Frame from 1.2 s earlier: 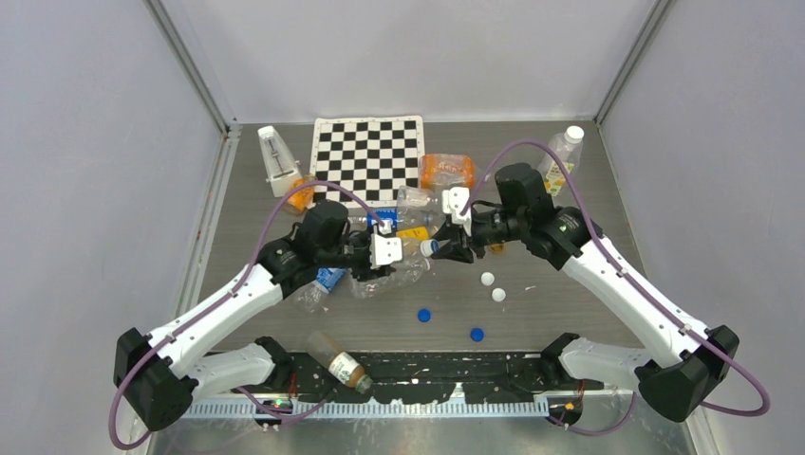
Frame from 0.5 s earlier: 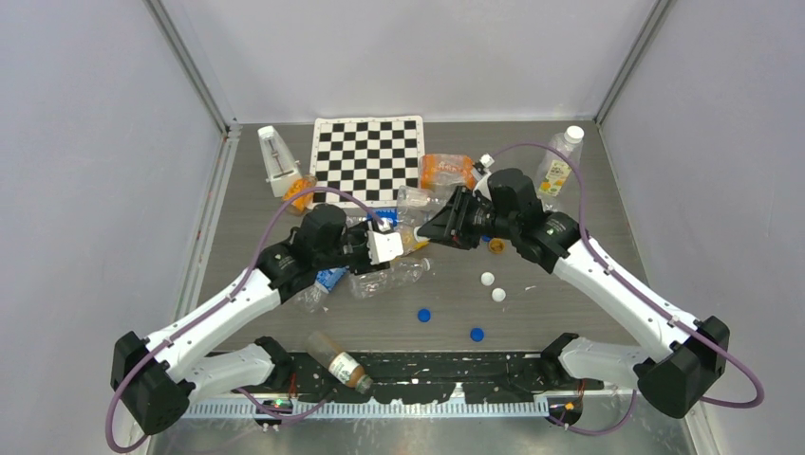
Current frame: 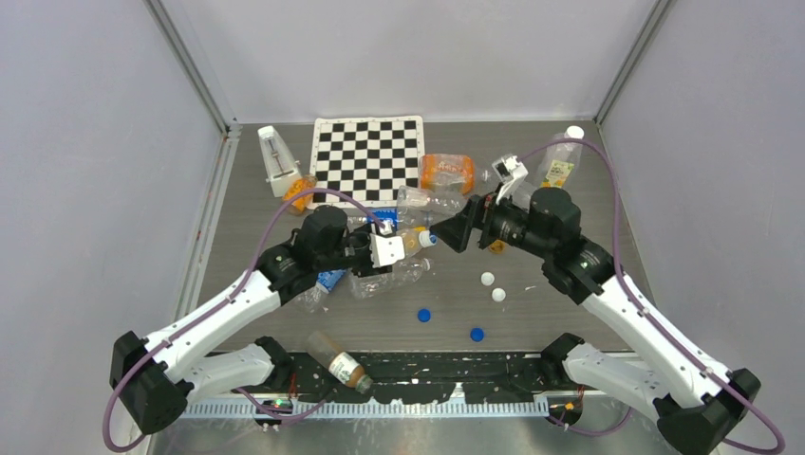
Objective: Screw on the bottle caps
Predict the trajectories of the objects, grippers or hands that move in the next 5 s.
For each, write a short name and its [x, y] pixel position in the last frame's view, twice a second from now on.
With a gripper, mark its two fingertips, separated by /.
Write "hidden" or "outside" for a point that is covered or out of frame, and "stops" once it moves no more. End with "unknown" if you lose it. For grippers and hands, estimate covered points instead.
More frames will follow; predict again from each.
clear bottle with blue-and-white cap: [387, 249] [390, 258] [391, 264] [391, 266] [386, 250] [388, 241] [392, 238] [397, 234] [399, 231] [409, 226] [457, 210]
robot's left gripper: [390, 238]/[394, 259] [396, 244]/[398, 265] [398, 248]/[400, 269] [398, 249]/[400, 270] [390, 241]/[394, 261] [391, 232]/[396, 251] [396, 228]/[403, 247] [400, 226]/[408, 245] [400, 226]/[408, 244] [401, 220]/[411, 241] [392, 208]/[411, 247]
robot's right gripper: [432, 226]/[455, 215] [442, 258]/[451, 218] [439, 257]/[439, 231] [436, 256]/[435, 242] [425, 247]/[430, 239] [425, 229]/[442, 223] [427, 206]/[446, 198] [426, 203]/[441, 191] [419, 208]/[424, 204] [420, 204]/[428, 198] [471, 182]/[485, 180]

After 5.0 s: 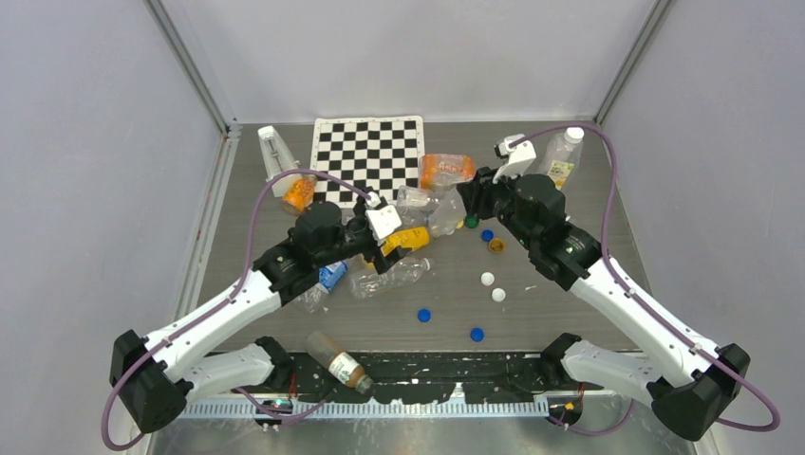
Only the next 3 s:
clear bottle with blue-and-white cap: [448, 211] [545, 204] [548, 223] [550, 228] stops
robot's left gripper: [393, 209]/[412, 247] [385, 207]/[405, 245] [382, 208]/[402, 245] [382, 207]/[402, 245] [382, 207]/[402, 244] [382, 207]/[402, 244] [366, 202]/[390, 241]
robot's right gripper: [462, 184]/[475, 181] [559, 181]/[574, 185] [560, 199]/[574, 203] [557, 202]/[570, 206] [548, 202]/[572, 209] [549, 200]/[579, 209] [580, 189]/[620, 200]

